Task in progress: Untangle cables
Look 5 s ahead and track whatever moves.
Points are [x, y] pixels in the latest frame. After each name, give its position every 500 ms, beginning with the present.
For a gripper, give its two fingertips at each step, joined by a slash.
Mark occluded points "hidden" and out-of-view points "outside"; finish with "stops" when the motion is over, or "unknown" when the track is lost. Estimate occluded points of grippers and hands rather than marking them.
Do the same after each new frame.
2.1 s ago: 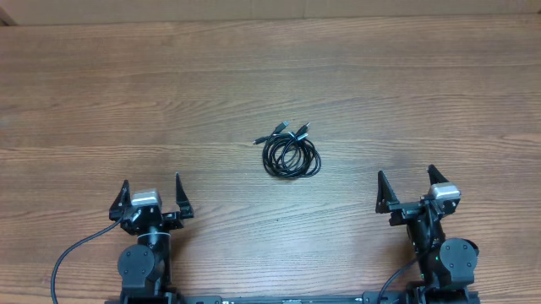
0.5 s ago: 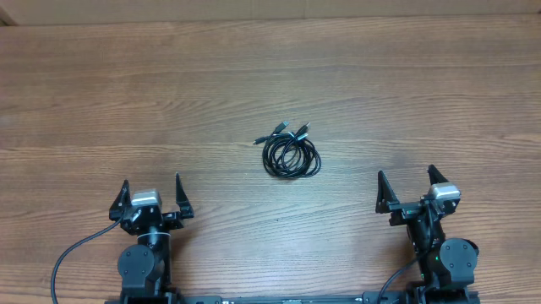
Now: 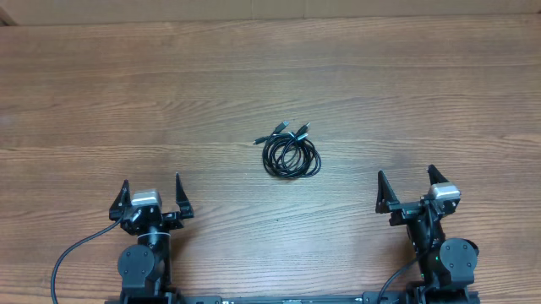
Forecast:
robot's left gripper: [129, 182]/[176, 175] [150, 177]/[194, 177] [195, 173]/[230, 203] [184, 157]/[225, 173] [204, 166]/[237, 163] [199, 171]/[236, 160] [200, 190]/[237, 173] [200, 192]/[236, 175] [200, 192]/[237, 175] [203, 193]/[240, 178] [210, 190]/[248, 177]
robot's right gripper: [382, 172]/[427, 166] [382, 172]/[427, 166] [382, 172]/[427, 166] [359, 187]/[384, 175] [382, 191]/[407, 170] [369, 150]/[406, 162] [302, 160]/[332, 171] [299, 151]/[315, 158] [293, 157]/[305, 163] [297, 157]/[303, 159] [303, 133]/[303, 133]

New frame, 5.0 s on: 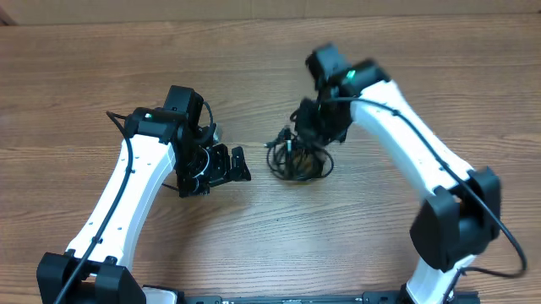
black cable with silver plug: [298, 155] [301, 103] [306, 95] [292, 59] [310, 85] [309, 112] [292, 135] [288, 136] [284, 137] stops
kinked black USB cable: [298, 158] [300, 122] [302, 133] [286, 127] stops
thin looped black USB cable: [298, 159] [300, 134] [298, 156] [301, 142] [318, 149] stops
robot's left gripper: [210, 191]/[248, 178] [210, 190]/[249, 176] [210, 189]/[249, 175] [211, 187]/[249, 174] [232, 186]/[264, 168] [266, 159]/[269, 122] [269, 103]/[268, 66] [267, 79]/[261, 31] [265, 63]/[261, 39] [264, 58]/[262, 45] [264, 54]/[263, 48]
robot's right gripper: [304, 140]/[304, 140] [318, 41]/[318, 41] [313, 19]/[313, 19] outside [337, 13]/[337, 13] [309, 59]/[309, 59] [289, 75]/[289, 75] [280, 65]/[280, 65] [264, 76]/[264, 76] [265, 77]/[265, 77] [262, 81]/[262, 81]

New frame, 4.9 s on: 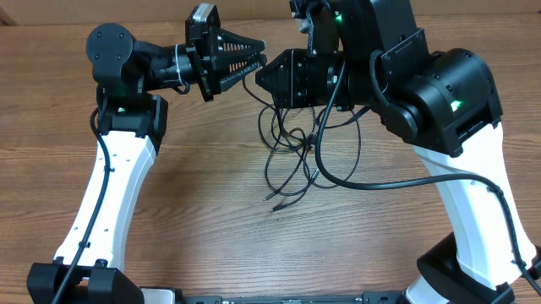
black cable with silver plug: [282, 137] [271, 130] [253, 76] [197, 54] [142, 31] [177, 25] [178, 31] [121, 61] [103, 79] [99, 79] [98, 79]
robot's left gripper: [264, 56]/[263, 46] [263, 49]/[263, 49] outside [198, 39]/[198, 39] outside outside outside [28, 41]/[40, 23] [42, 86]/[68, 57] [36, 128]/[62, 102] [57, 129]/[67, 118]
robot's right gripper: [262, 80]/[262, 80] [256, 91]/[278, 90] [269, 92]/[319, 95] [294, 87]/[342, 90] [292, 99]/[341, 101] [295, 140]/[340, 142] [296, 145]/[341, 147] [297, 150]/[343, 152] [280, 159]/[325, 157] [260, 171]/[304, 163] [258, 168]/[303, 163]

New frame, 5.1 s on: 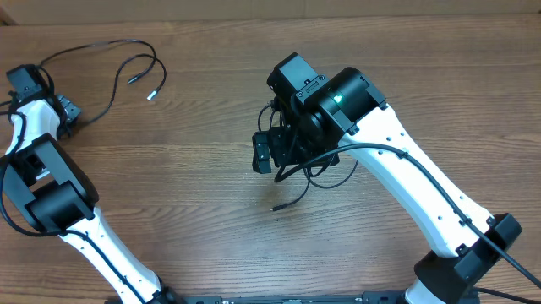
black cable with silver plug: [98, 79] [97, 74] [93, 78] [93, 78] [93, 78] [91, 72] [88, 61] stops
robot's left gripper: [61, 122]/[62, 121] [17, 80]/[18, 80] [15, 87]/[45, 61] [67, 118]/[67, 118] [77, 130]/[77, 130] [69, 113]/[69, 113] [62, 107]/[66, 103] [96, 63]/[113, 37] [238, 72]/[272, 75] [286, 91]/[310, 100] [286, 98]/[303, 104]
robot's right gripper: [258, 168]/[303, 163] [259, 170]/[304, 164] [259, 169]/[305, 164] [259, 166]/[305, 161] [258, 165]/[304, 159] [260, 167]/[306, 162] [262, 165]/[309, 162] [355, 119]/[400, 137] [433, 110]/[473, 141] [444, 112]/[488, 139] [444, 112]/[489, 139]

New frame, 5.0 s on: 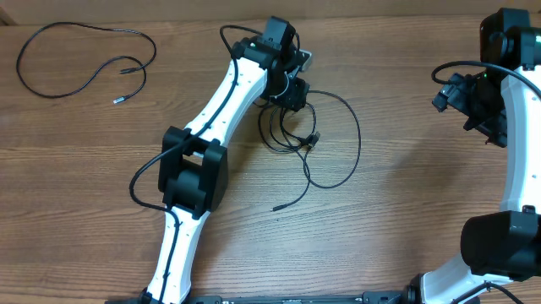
kinked black USB cable: [286, 127] [286, 121] [303, 80] [289, 77] [257, 111] [261, 134] [256, 133] [264, 150] [264, 158] stops
robot's left gripper: [286, 98]/[303, 104] [292, 89]/[292, 89] [318, 30]/[318, 30] [280, 5]/[280, 5] [229, 43]/[229, 43] [211, 94]/[211, 94] [218, 92]/[218, 92] [213, 116]/[244, 114] [218, 134]/[256, 131] [256, 161]/[295, 183] [264, 195]/[288, 216]
robot's right gripper: [444, 112]/[489, 139] [444, 112]/[488, 139] [444, 112]/[489, 139] [444, 112]/[489, 139] [444, 112]/[488, 139] [444, 112]/[488, 139] [444, 112]/[488, 139] [444, 112]/[488, 139] [444, 112]/[488, 139] [445, 102]/[488, 129] [445, 98]/[488, 126]

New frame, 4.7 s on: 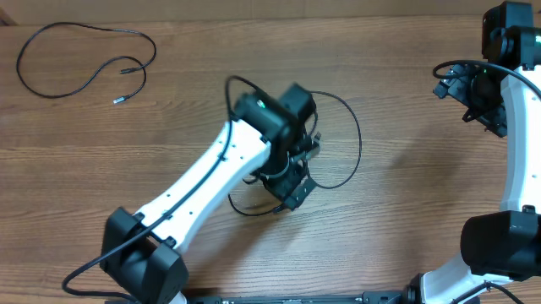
kinked black USB cable: [264, 158] [264, 158] [265, 156] [275, 136] [283, 100] [263, 125] [245, 153] [252, 166] [259, 180] [274, 182] [286, 181]
robot's left gripper: [264, 178]/[298, 204] [263, 202]/[284, 220] [275, 208]/[275, 208] [291, 132]/[291, 132] [289, 10]/[289, 10] [207, 55]/[207, 55] [212, 108]/[212, 108] [239, 151]/[241, 151] [264, 148]/[273, 148] [255, 155]/[296, 166] [295, 188]/[328, 214]

